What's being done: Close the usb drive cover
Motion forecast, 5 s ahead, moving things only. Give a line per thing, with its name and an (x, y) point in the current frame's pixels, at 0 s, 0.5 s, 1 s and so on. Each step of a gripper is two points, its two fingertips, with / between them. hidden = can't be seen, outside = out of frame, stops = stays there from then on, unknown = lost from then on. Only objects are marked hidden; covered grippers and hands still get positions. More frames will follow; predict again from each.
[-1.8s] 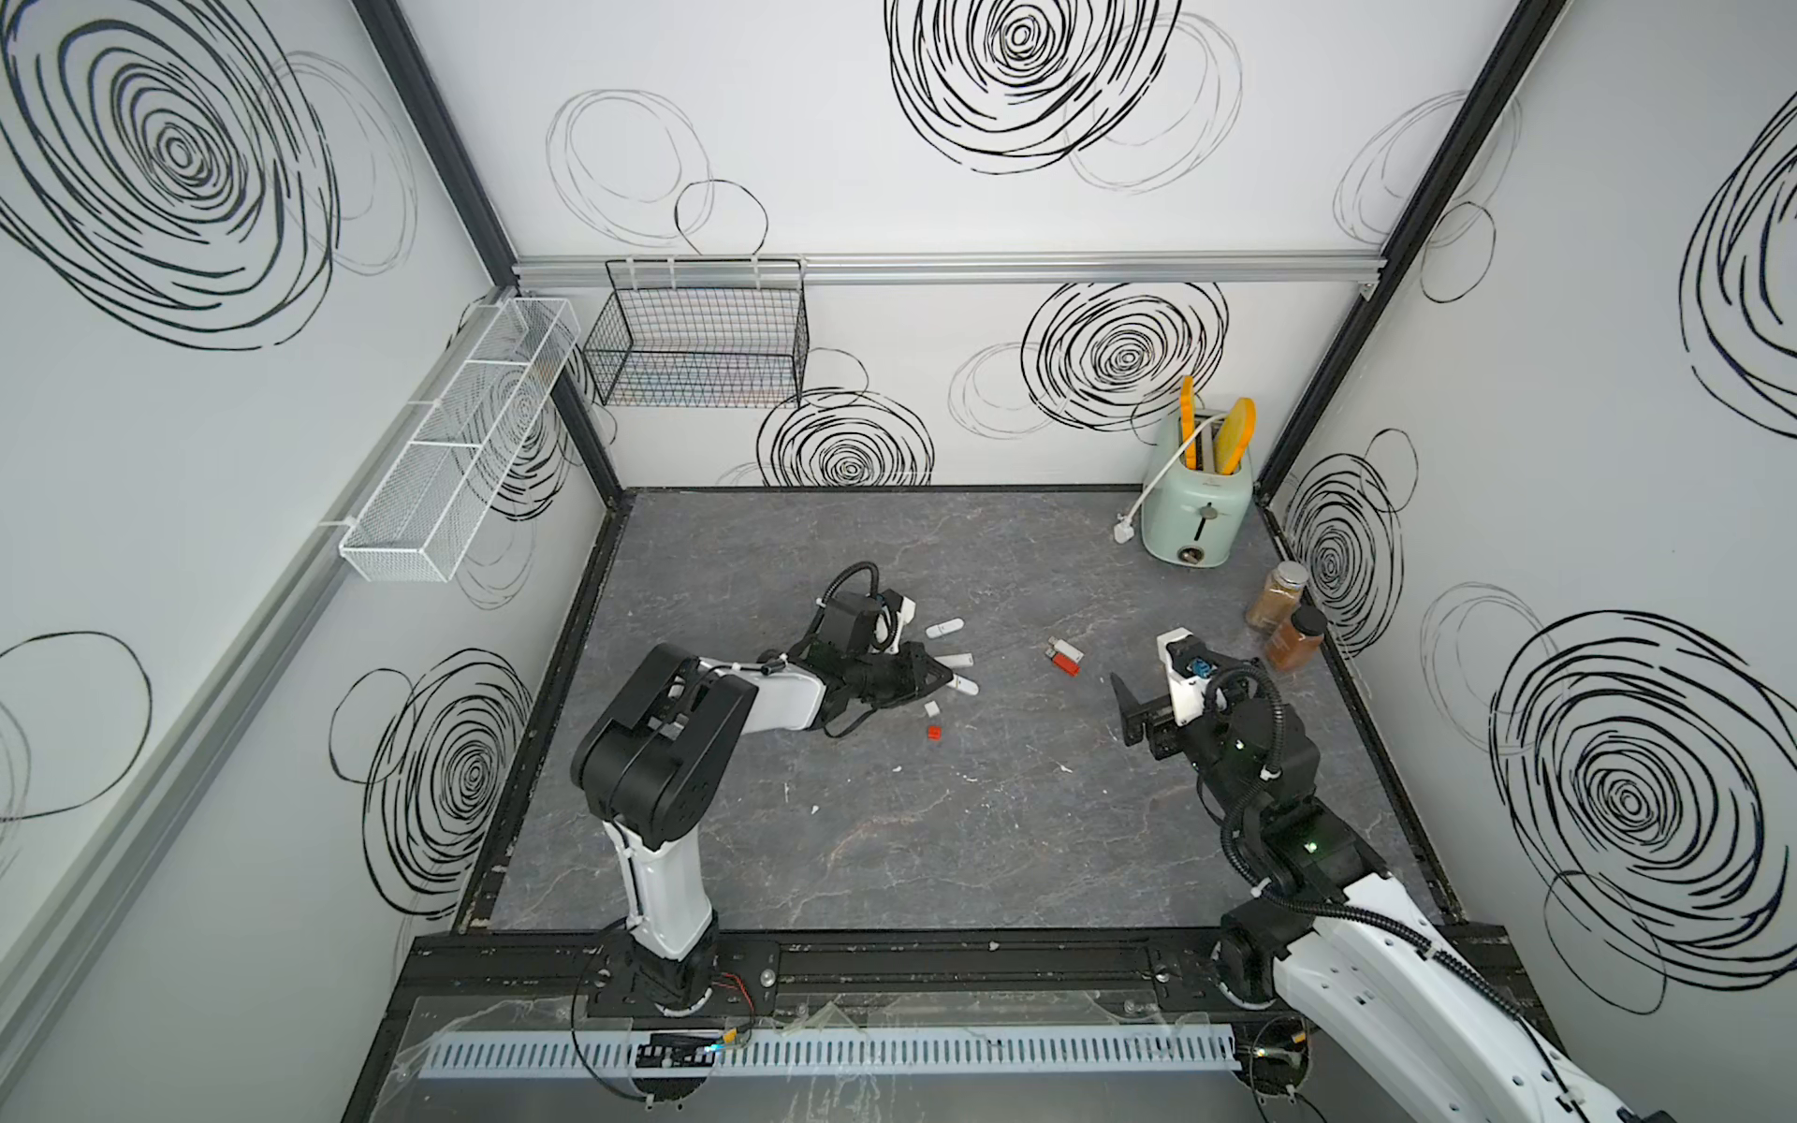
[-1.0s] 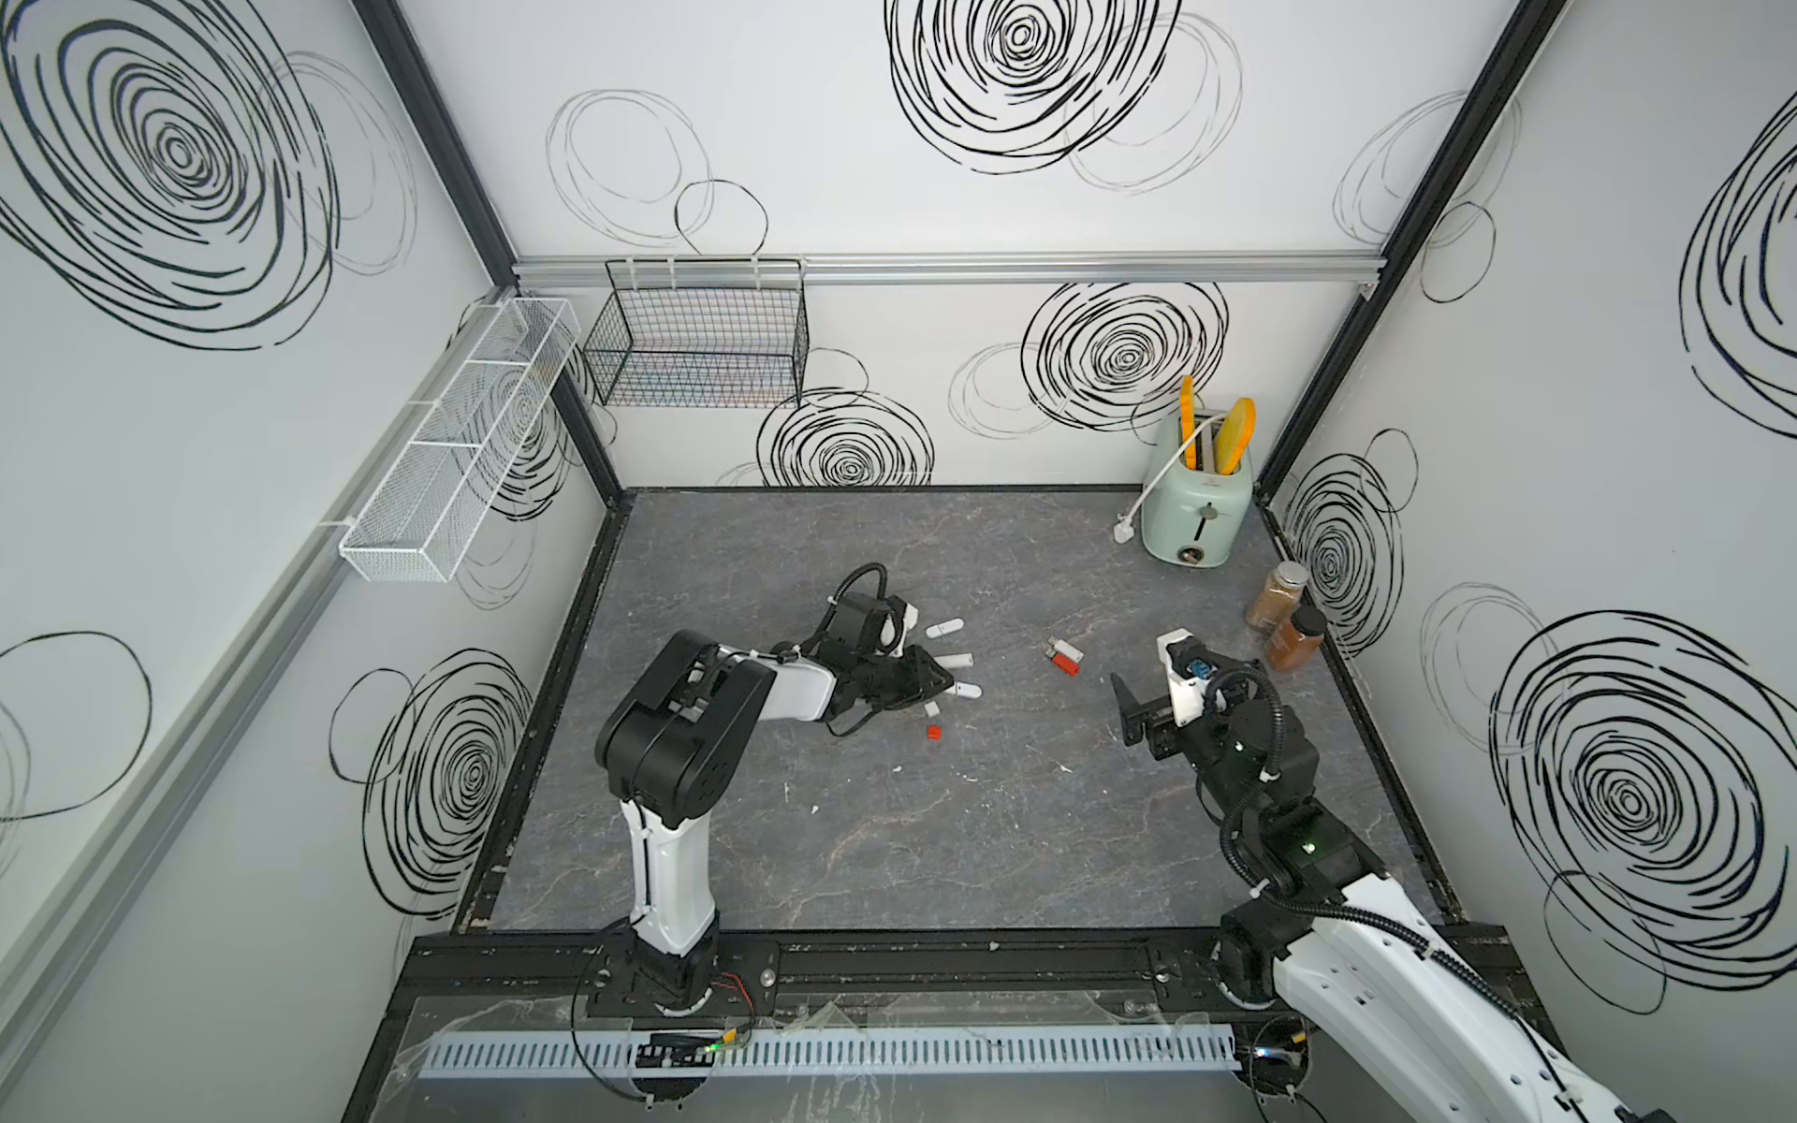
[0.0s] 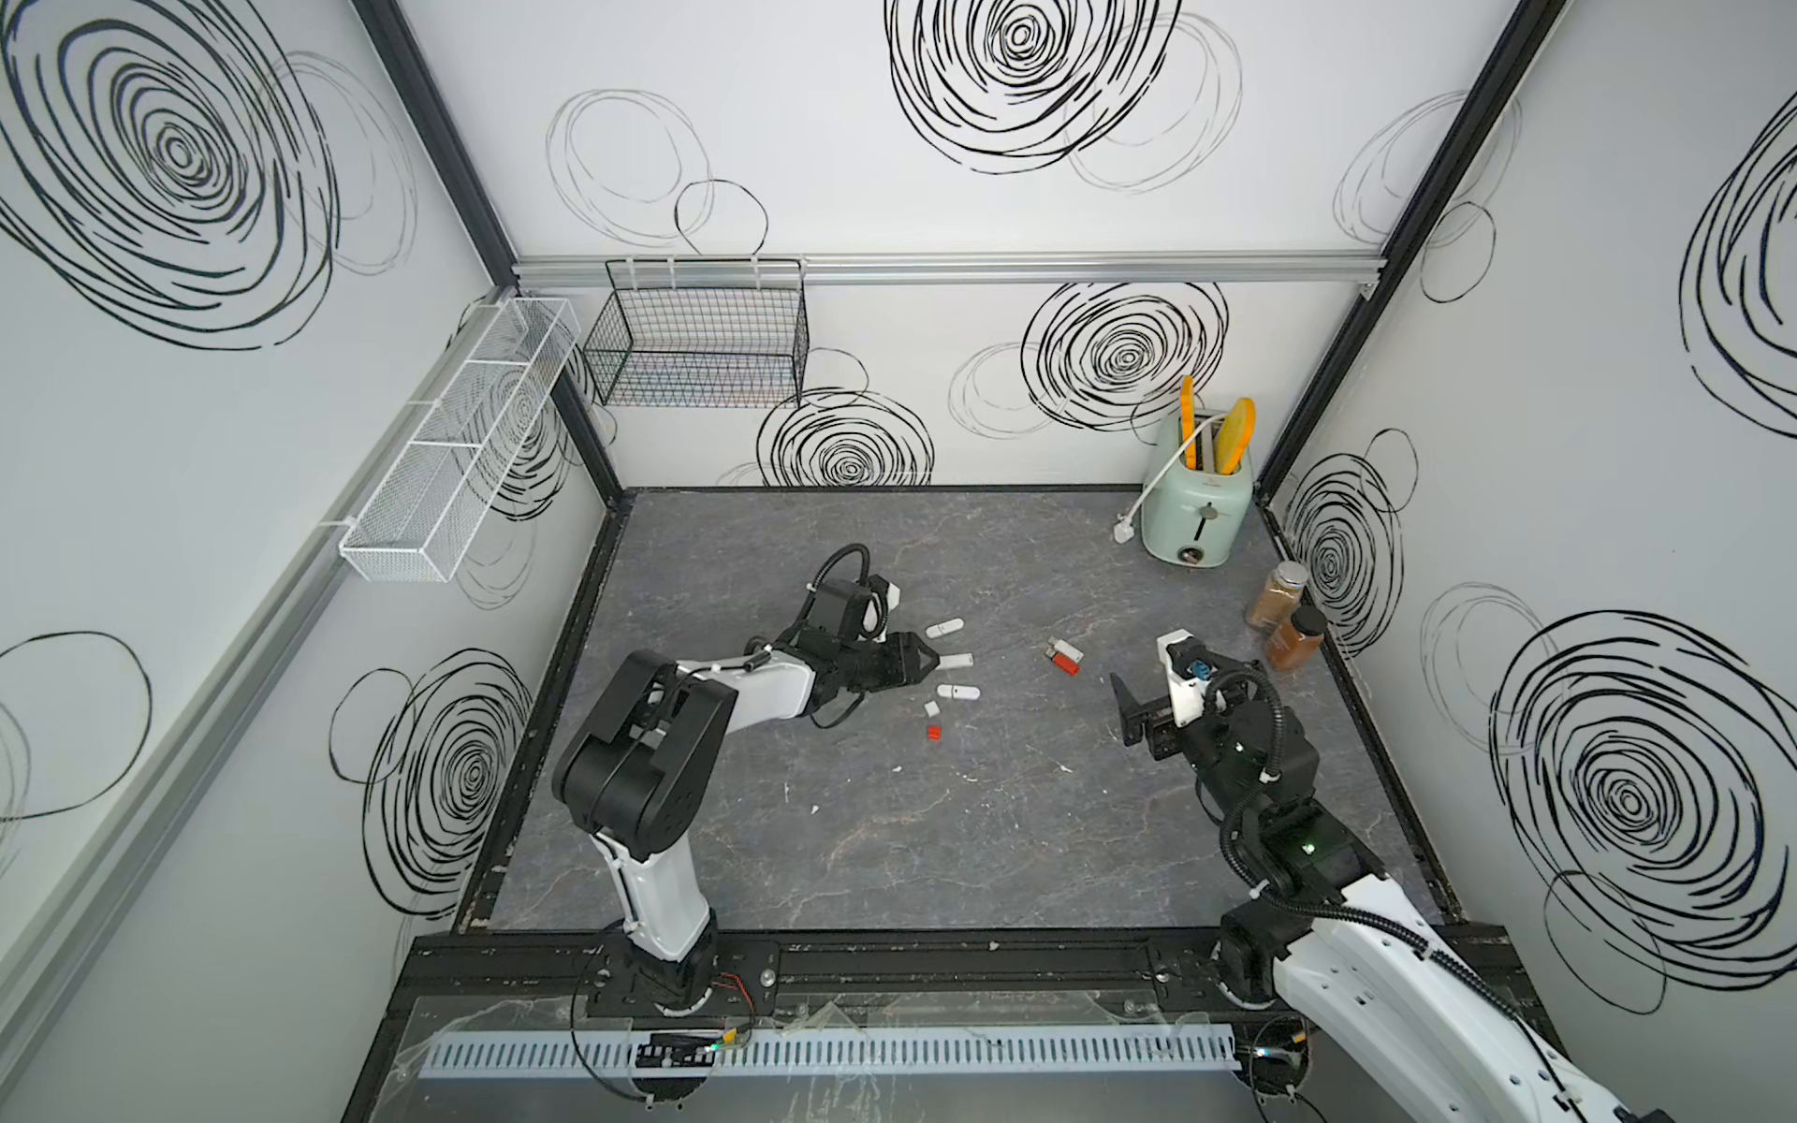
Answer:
left gripper: (929, 671)/(938, 657) (901, 649)/(913, 623) (845, 658)/(859, 626) (825, 669)/(841, 635) stops
right gripper: (1126, 722)/(1112, 674) (1118, 727)/(1101, 677) (1094, 736)/(1073, 691) (1004, 736)/(975, 698) (927, 722)/(896, 695) (898, 721)/(868, 702) (911, 721)/(883, 704) (920, 727)/(894, 710) (941, 713)/(913, 694) (946, 718)/(921, 701) (935, 724)/(913, 710)

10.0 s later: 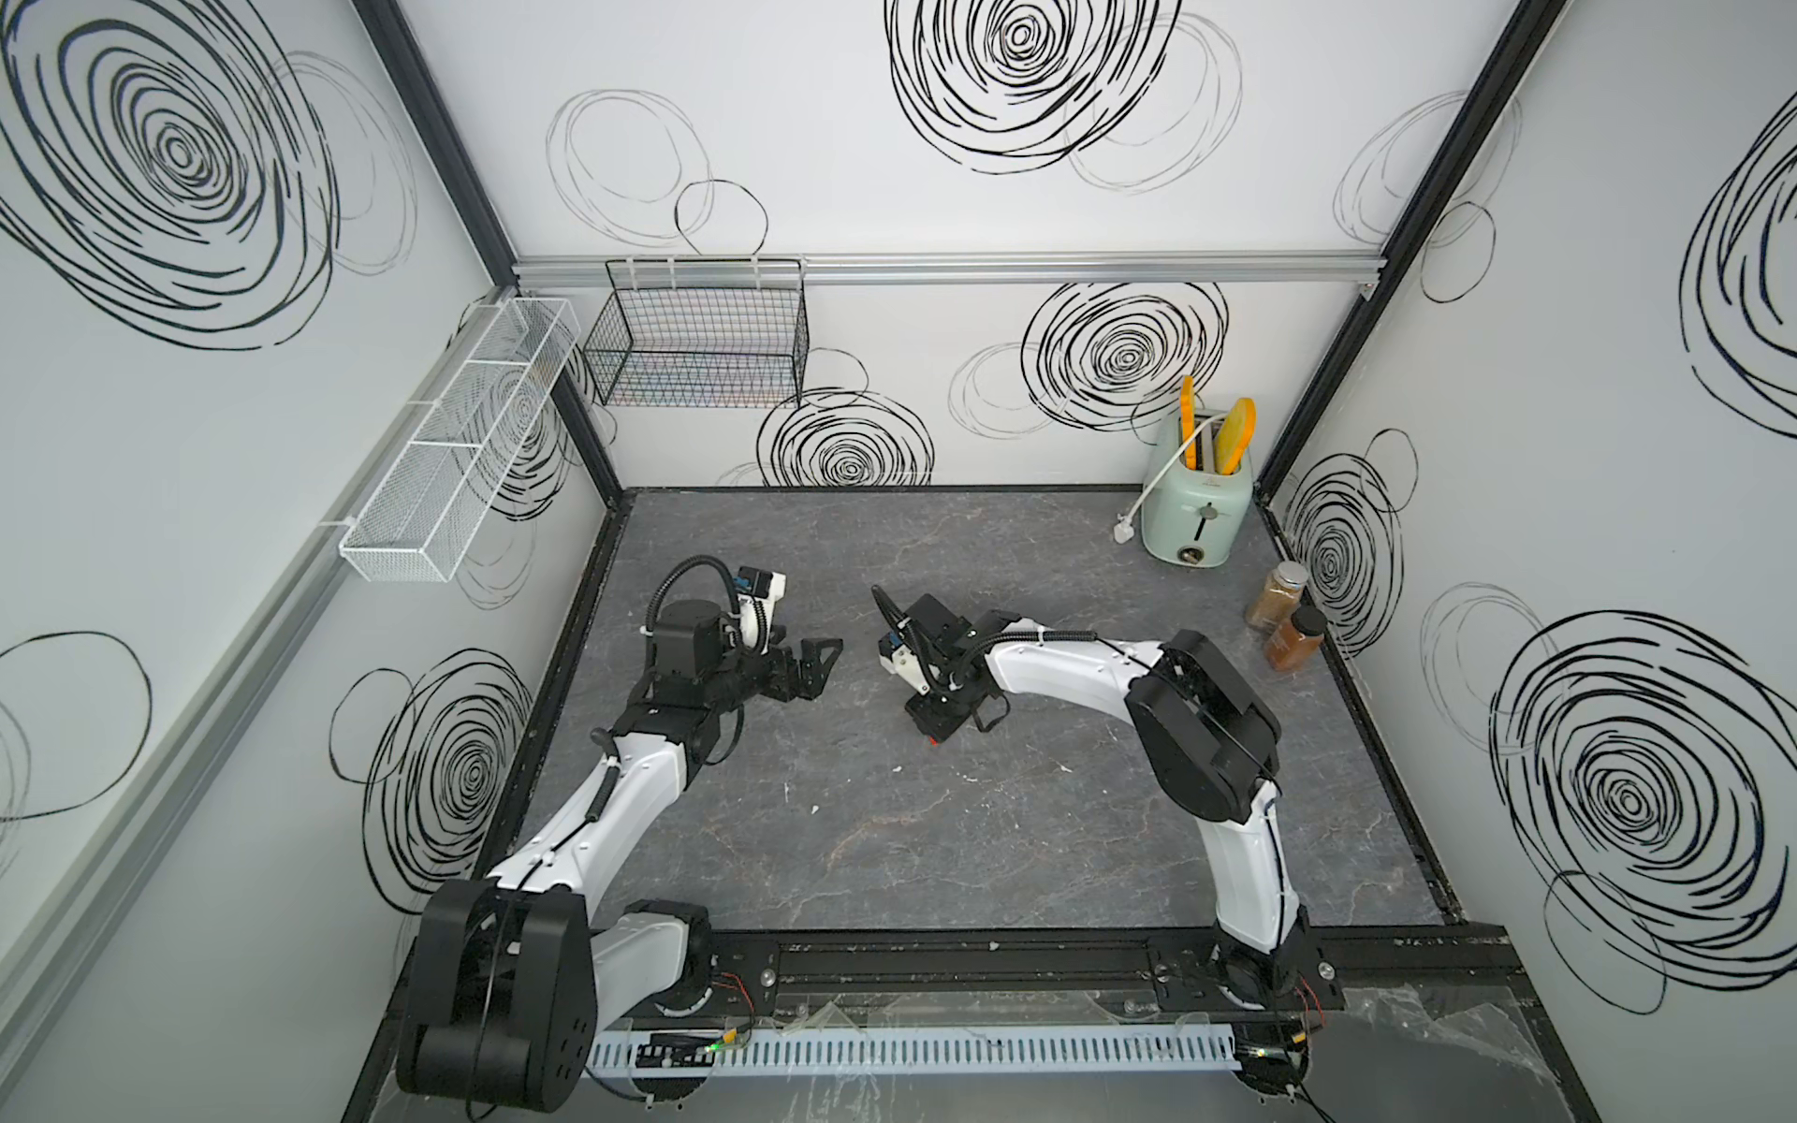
small white USB drive body: hidden hidden hidden hidden (979, 710) (965, 705) (961, 702) (963, 704) (946, 692) stops
left gripper: (826, 674)/(842, 640) (826, 674)/(842, 640) (833, 681)/(853, 647) (869, 699)/(892, 668) (925, 732)/(950, 710) (941, 728)/(964, 708) (950, 718)/(963, 705) (957, 714)/(963, 705) (940, 692)/(946, 683) stops
right gripper: (935, 738)/(921, 730) (935, 738)/(924, 730) (939, 734)/(928, 726) (991, 716)/(983, 708) (985, 721)/(979, 713) (973, 717)/(967, 708) (970, 718)/(963, 708) (976, 731)/(961, 713) (1005, 731)/(978, 700) (1046, 669)/(1023, 636) (1057, 650)/(1041, 626)

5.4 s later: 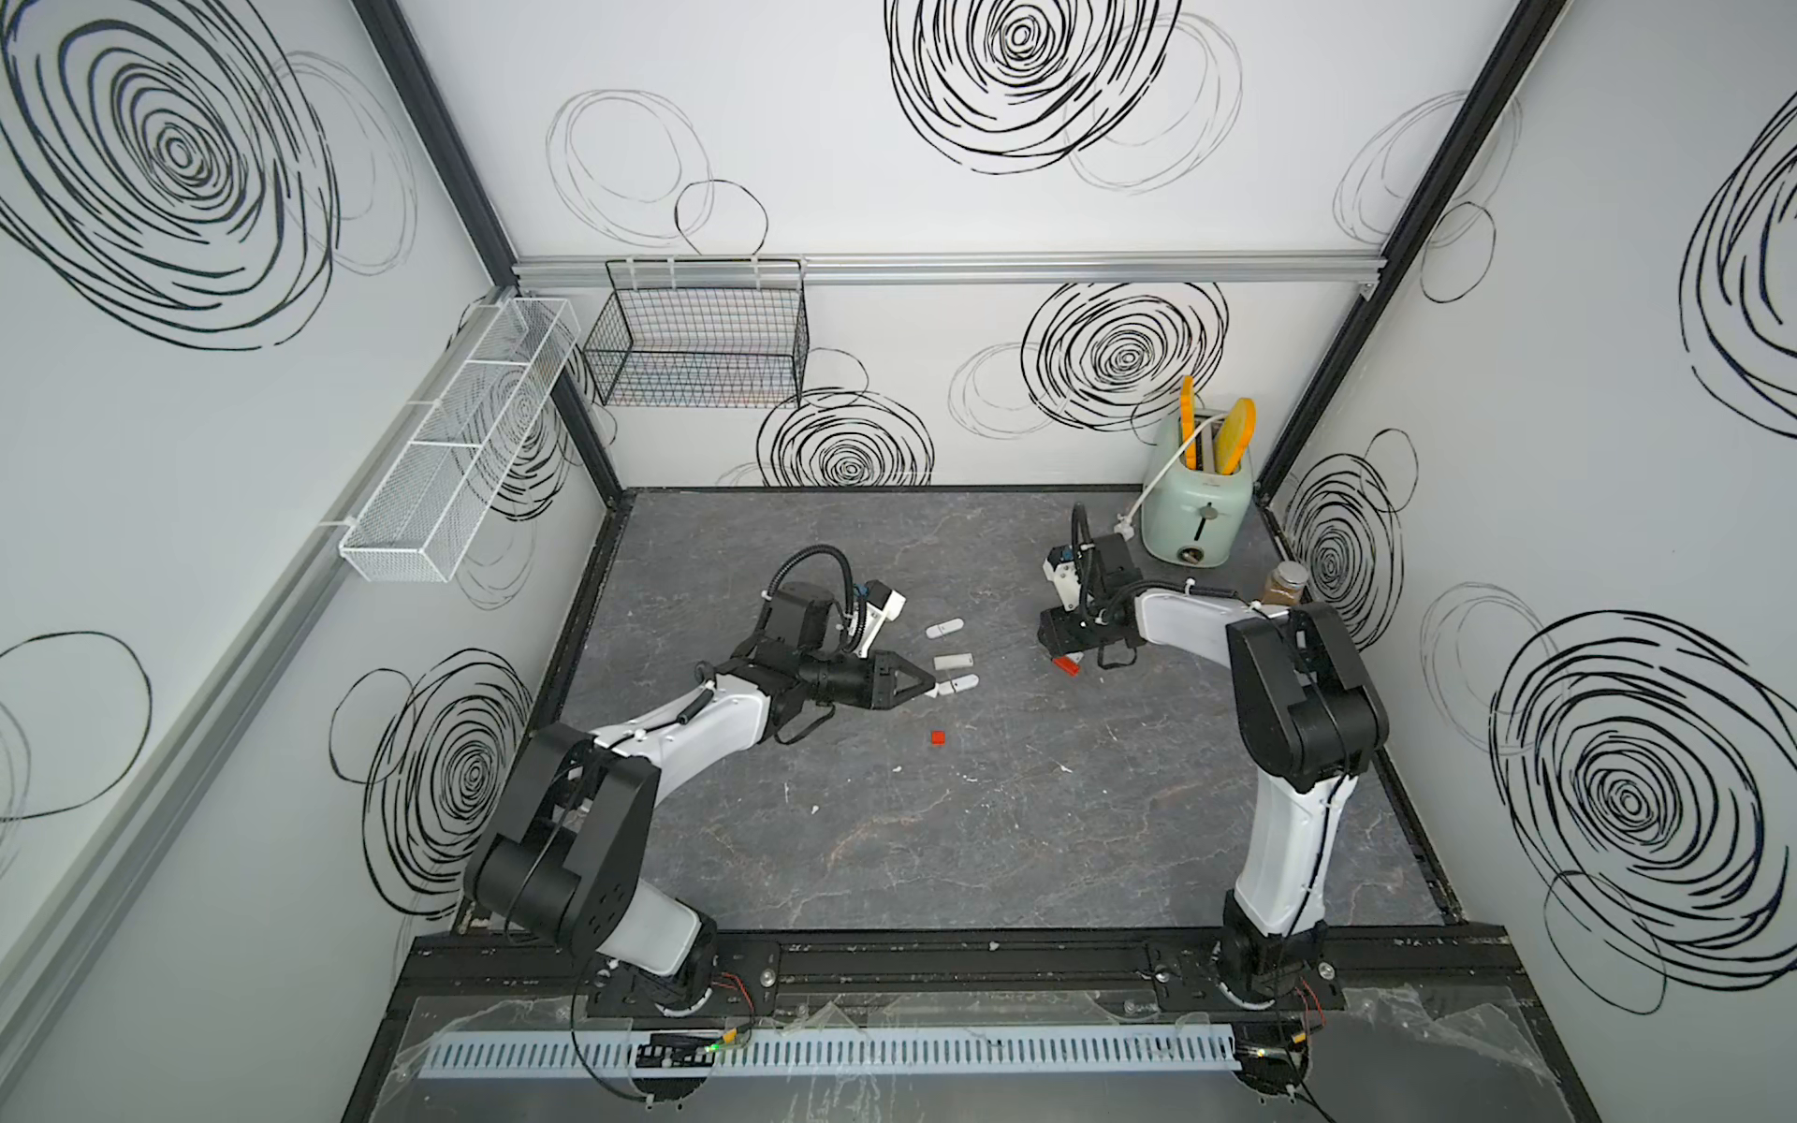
left gripper: (929, 685)/(935, 677) (929, 685)/(935, 677) (929, 685)/(935, 677) (929, 685)/(935, 677) (929, 685)/(935, 677) (929, 685)/(935, 677) (932, 690)/(937, 681) (940, 700)/(945, 692) (947, 709)/(953, 700) stops
right gripper: (1053, 654)/(1039, 634) (1062, 656)/(1048, 638) (1069, 662)/(1053, 647) (1077, 671)/(1063, 657) (1081, 677)/(1072, 664) (1090, 677)/(1082, 668) (1065, 701)/(1057, 693) (1027, 726)/(1020, 718) (1001, 736)/(996, 727) stops

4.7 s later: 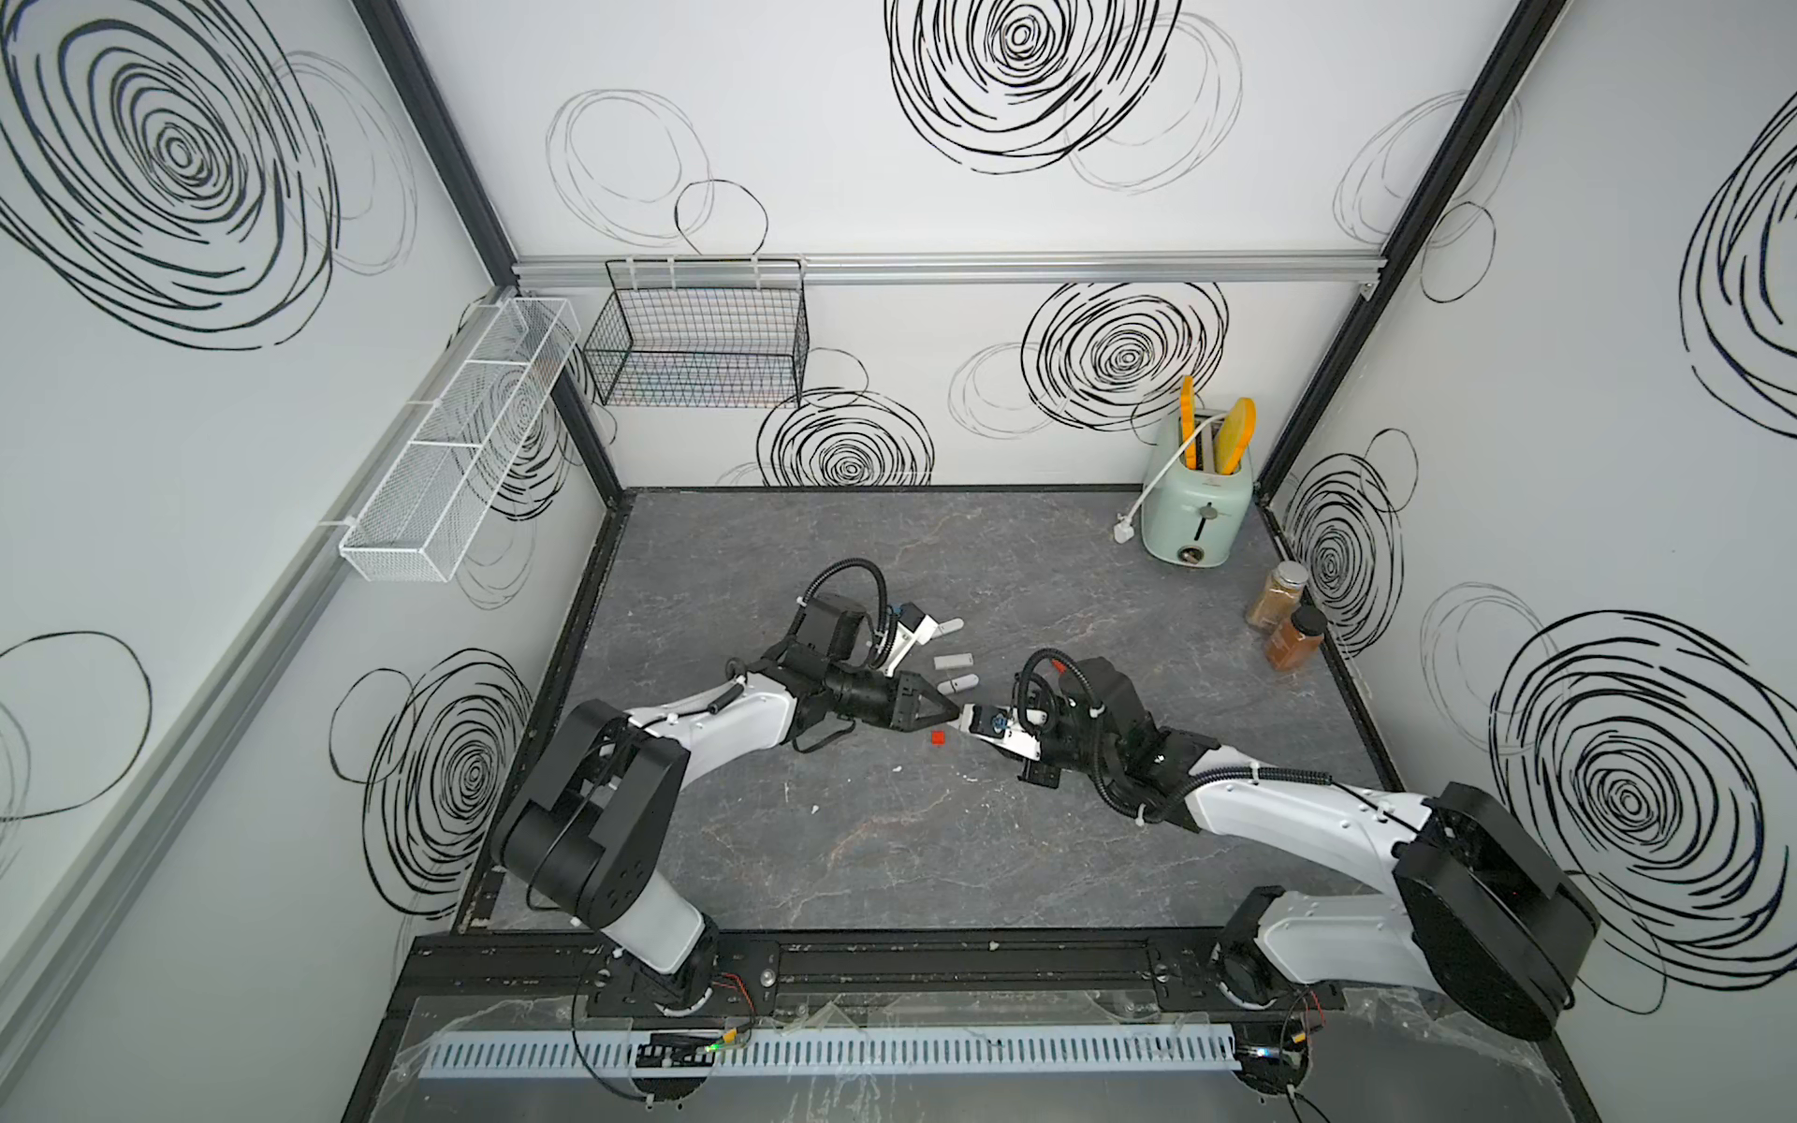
left gripper: (955, 716)/(960, 707) (957, 716)/(963, 707) (955, 705)/(960, 696) (952, 699)/(957, 691) (949, 696)/(955, 688) (951, 694)/(957, 686) (952, 703)/(963, 691) (932, 726)/(956, 704) (893, 718)/(918, 689) (860, 698)/(883, 667) (854, 693)/(876, 663)
right gripper: (994, 738)/(991, 730) (988, 738)/(985, 730) (980, 727)/(977, 719) (974, 716)/(971, 707) (971, 713)/(969, 705) (975, 711)/(972, 703) (989, 705)/(986, 696) (1006, 700)/(1003, 692) (996, 707)/(994, 698) (978, 721)/(975, 711) (968, 725)/(966, 711)

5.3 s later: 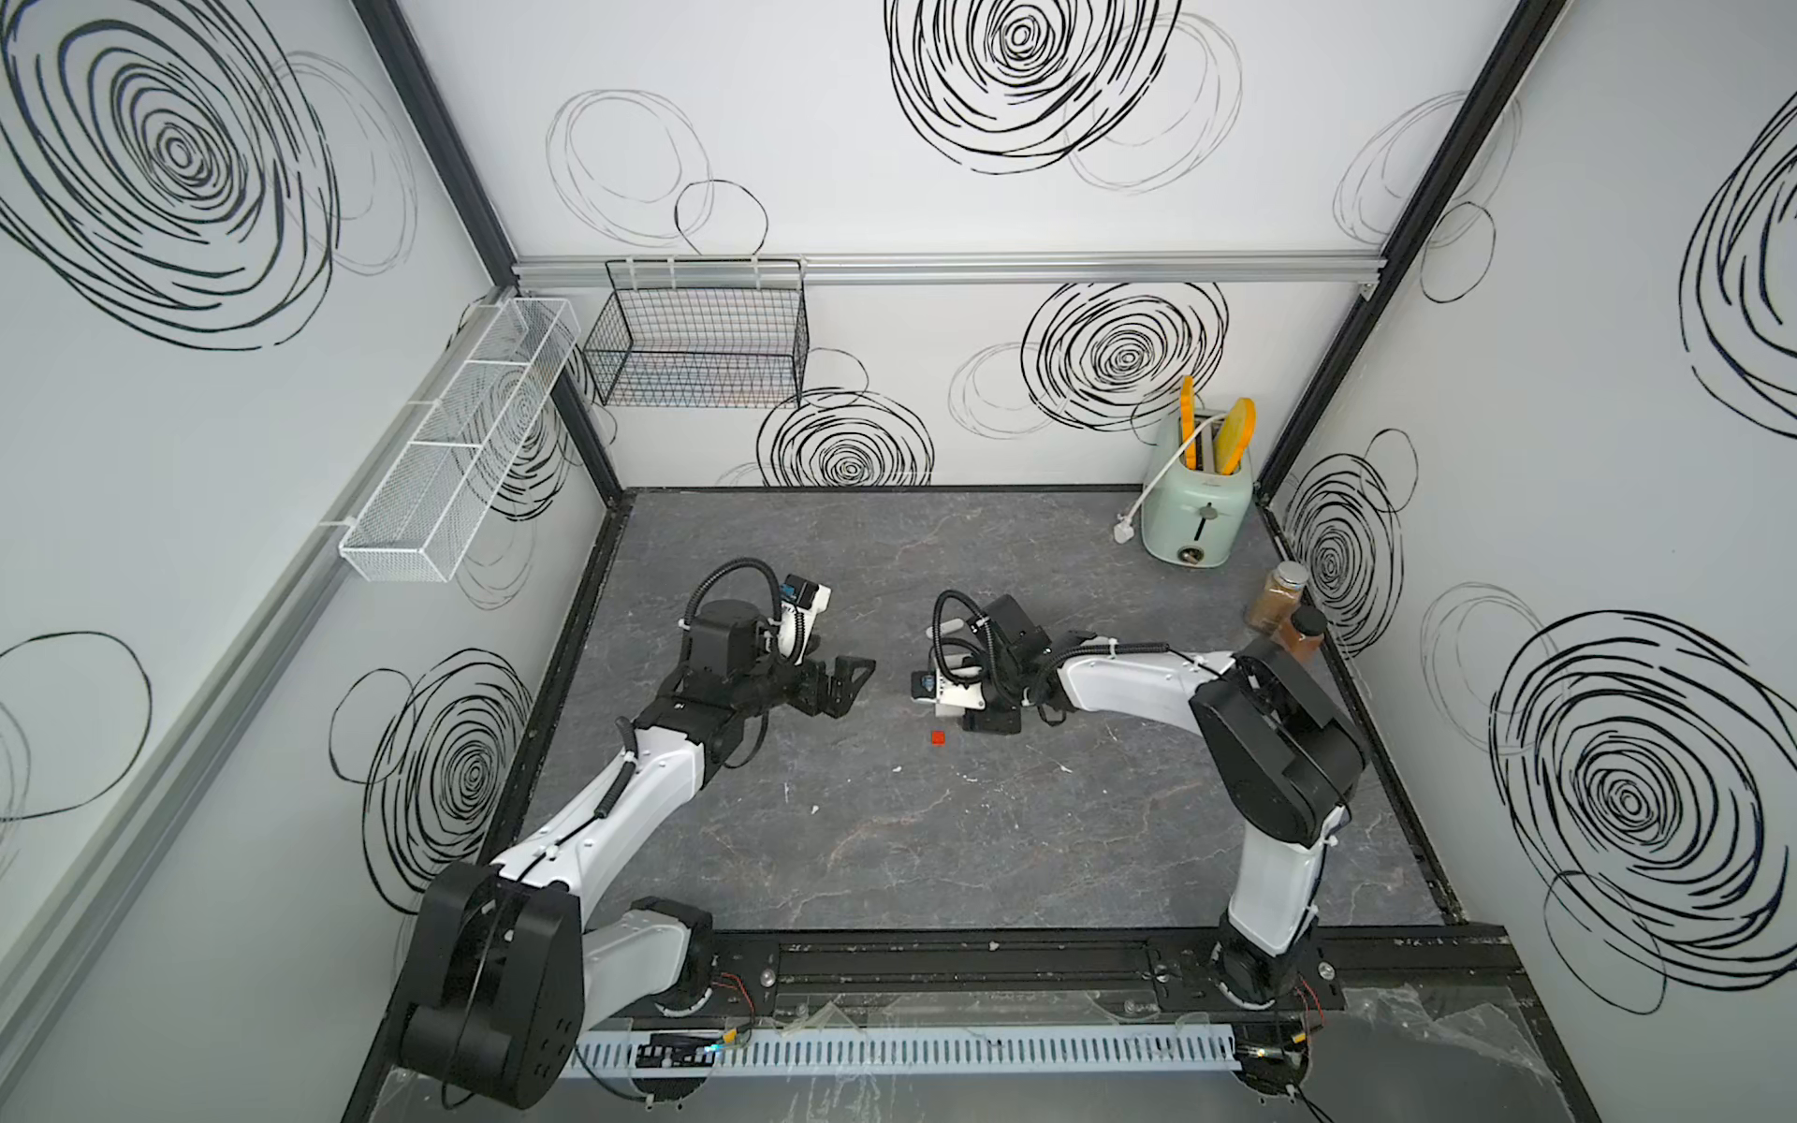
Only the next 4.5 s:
right gripper: (963, 727)/(963, 707) (974, 741)/(971, 719) (946, 773)/(925, 741) (923, 780)/(903, 742) (923, 774)/(908, 735) (927, 769)/(913, 730) (927, 765)/(914, 728) (927, 757)/(919, 734) (929, 753)/(921, 738) (950, 755)/(941, 743)

